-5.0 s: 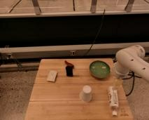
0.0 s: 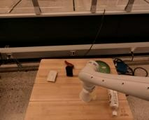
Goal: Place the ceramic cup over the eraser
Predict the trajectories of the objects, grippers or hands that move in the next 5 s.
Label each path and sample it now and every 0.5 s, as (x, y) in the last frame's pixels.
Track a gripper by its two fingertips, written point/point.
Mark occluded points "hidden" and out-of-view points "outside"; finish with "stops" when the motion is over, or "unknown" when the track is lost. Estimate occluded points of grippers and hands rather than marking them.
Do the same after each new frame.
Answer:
white ceramic cup: (87, 94) (87, 92) (87, 91) (87, 89) (87, 88) (87, 86) (87, 85) (87, 84) (87, 82) (87, 81) (86, 77)
robot's right gripper: (93, 97)/(81, 84) (93, 96)/(81, 84) (92, 96)/(80, 84) (92, 95)/(80, 83) (92, 95)/(79, 84) (92, 96)/(79, 85) (90, 94)/(80, 87) (86, 91)/(84, 90) (87, 87)/(86, 86) (88, 81)/(87, 81) (86, 74)/(85, 74)

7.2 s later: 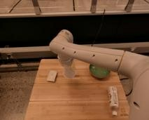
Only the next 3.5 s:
white ceramic cup: (69, 71) (68, 66) (67, 63) (67, 64) (68, 65) (70, 68) (69, 70) (70, 72)
robot's right gripper: (68, 67)/(67, 67) (68, 60)/(67, 59) (66, 59)/(65, 58) (65, 59)/(64, 59) (68, 61)/(67, 61) (70, 64)/(66, 63) (74, 67)/(61, 64) (74, 68)/(60, 65)

